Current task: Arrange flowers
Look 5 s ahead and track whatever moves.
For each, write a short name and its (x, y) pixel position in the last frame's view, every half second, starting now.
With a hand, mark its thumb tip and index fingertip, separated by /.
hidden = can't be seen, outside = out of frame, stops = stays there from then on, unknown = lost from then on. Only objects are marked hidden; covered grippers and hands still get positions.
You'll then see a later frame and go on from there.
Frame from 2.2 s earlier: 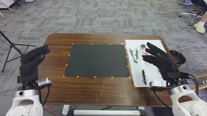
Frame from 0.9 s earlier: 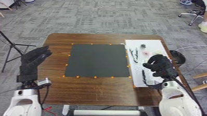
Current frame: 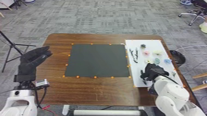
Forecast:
narrow dark green sprig: (144, 77) (142, 77) (139, 77) (137, 77) (137, 77) (136, 77) (135, 78) (132, 77) (126, 71) (116, 67) (100, 66)
left robot hand: (46, 56)/(52, 54) (49, 56)/(54, 53) (49, 56)/(54, 54) (49, 56)/(54, 54) (49, 56)/(54, 54) (49, 55)/(55, 53) (49, 55)/(55, 53) (48, 55)/(53, 53) (45, 54)/(49, 52) (42, 54)/(45, 53) (40, 55)/(43, 54)
right robot hand: (141, 77)/(145, 74) (140, 80)/(143, 76) (139, 79)/(142, 76) (136, 76)/(139, 74) (137, 78)/(141, 75) (137, 81)/(141, 78) (137, 81)/(139, 78) (134, 78)/(136, 76) (128, 73)/(130, 70) (118, 69)/(120, 66) (103, 68)/(104, 66)

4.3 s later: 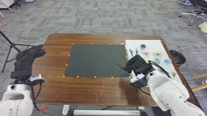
narrow dark green sprig: (122, 68) (106, 66) (90, 65) (81, 65) (81, 68) (81, 71) (81, 72) (81, 72) (81, 72) (81, 71) (82, 71)
left robot hand: (43, 53)/(46, 52) (41, 55)/(44, 54) (39, 56)/(42, 55) (39, 57)/(41, 56) (41, 57)/(43, 56) (42, 57)/(45, 56) (44, 57)/(47, 56) (44, 58)/(46, 57) (45, 58)/(48, 57) (46, 58)/(49, 57) (46, 58)/(49, 57)
right robot hand: (125, 69)/(127, 66) (109, 68)/(111, 66) (93, 68)/(95, 66) (84, 69)/(85, 66) (83, 71)/(84, 68) (83, 73)/(83, 70) (82, 74)/(81, 72) (85, 74)/(83, 66) (85, 78)/(81, 72) (79, 78)/(76, 72) (78, 78)/(75, 71)

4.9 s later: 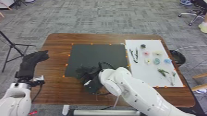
branched light green sprig: (168, 75) (168, 75) (168, 75) (168, 75) (168, 75) hidden (168, 75) (167, 76) (167, 77) (166, 73) (156, 66)
left robot hand: (46, 58)/(49, 57) (47, 57)/(50, 56) (47, 57)/(50, 56) (48, 57)/(51, 56) (48, 57)/(51, 56) (47, 58)/(50, 57) (47, 59)/(50, 59) (48, 60)/(51, 59) stops
right robot hand: (78, 78)/(76, 71) (76, 78)/(74, 72) (74, 79)/(72, 73) (76, 78)/(72, 70) (74, 78)/(73, 66) (103, 63)/(98, 54) (147, 56)/(147, 51) (163, 64)/(168, 60) (163, 74)/(168, 70) (166, 71)/(169, 68) (159, 64)/(162, 61)

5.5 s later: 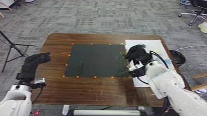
branched light green sprig: (124, 59) (101, 65) (98, 67) (94, 67) (92, 67) (92, 67) (92, 67) (91, 67) (89, 68) stops
left robot hand: (48, 60)/(51, 59) (49, 60)/(51, 59) (50, 61)/(53, 60) (51, 61)/(54, 60) (52, 61)/(55, 60) (52, 61)/(55, 60) (52, 61)/(55, 60) (53, 61)/(56, 61) stops
right robot hand: (125, 57)/(127, 55) (102, 62)/(104, 59) (98, 65)/(100, 62) (95, 64)/(93, 59) (94, 62)/(89, 54) (100, 64)/(97, 55) (105, 68)/(103, 60) (100, 71)/(97, 63) (96, 73)/(93, 64) (94, 68)/(90, 62) (92, 69)/(88, 64)

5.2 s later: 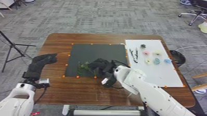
left robot hand: (54, 61)/(57, 61) (54, 61)/(58, 61) (55, 62)/(58, 62) (54, 62)/(57, 62) (54, 62)/(57, 61) (54, 61)/(57, 61) (54, 61)/(58, 60) (54, 61)/(58, 60) (55, 60)/(58, 60) (52, 59)/(55, 59) (49, 57)/(52, 58)
right robot hand: (93, 72)/(88, 66) (95, 69)/(89, 63) (91, 66)/(86, 60) (94, 69)/(90, 64) (97, 72)/(93, 68) (98, 74)/(93, 70) (98, 74)/(93, 69) (100, 75)/(96, 69) (100, 72)/(96, 64) (112, 55)/(111, 50) (122, 48)/(126, 43)

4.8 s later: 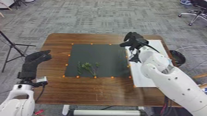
forked blue-green leafy sprig: (134, 55) (134, 55) (134, 55) (134, 56) (133, 57) (132, 57) (132, 57) hidden hidden (127, 57) (114, 52)
left robot hand: (49, 57)/(52, 58) (50, 57)/(53, 58) stops
right robot hand: (120, 45)/(124, 40) (125, 53)/(129, 48) (129, 56)/(132, 52) (131, 57)/(133, 54) (130, 58)/(132, 55) (123, 49)/(125, 46) (122, 57)/(126, 53) (124, 62)/(127, 58) (127, 64)/(128, 60) (126, 59)/(126, 56) (114, 57)/(113, 53)

